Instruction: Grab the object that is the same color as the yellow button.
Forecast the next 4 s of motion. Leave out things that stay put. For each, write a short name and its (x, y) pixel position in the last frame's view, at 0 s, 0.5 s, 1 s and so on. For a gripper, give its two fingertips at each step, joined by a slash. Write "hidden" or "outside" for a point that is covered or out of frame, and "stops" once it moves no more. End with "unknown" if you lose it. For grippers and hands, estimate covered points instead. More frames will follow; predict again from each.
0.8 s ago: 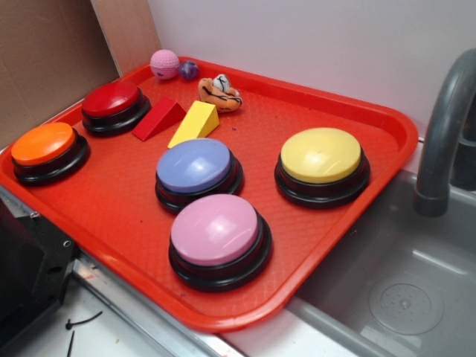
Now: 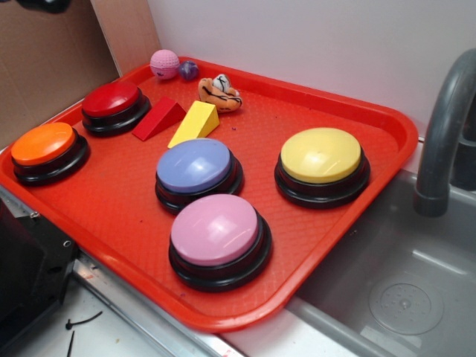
yellow wedge block: (196, 123) (196, 123) (196, 123) (196, 124) (197, 124) (203, 125) (208, 124) (210, 120) (201, 114)
robot's right gripper: outside/(57, 6) (101, 37)/(154, 40) (149, 79)/(203, 77) (160, 114)/(211, 115) (176, 125)/(224, 123) (183, 133)/(233, 131) (189, 131)/(237, 130) (193, 128)/(230, 127) (192, 84)/(226, 90)

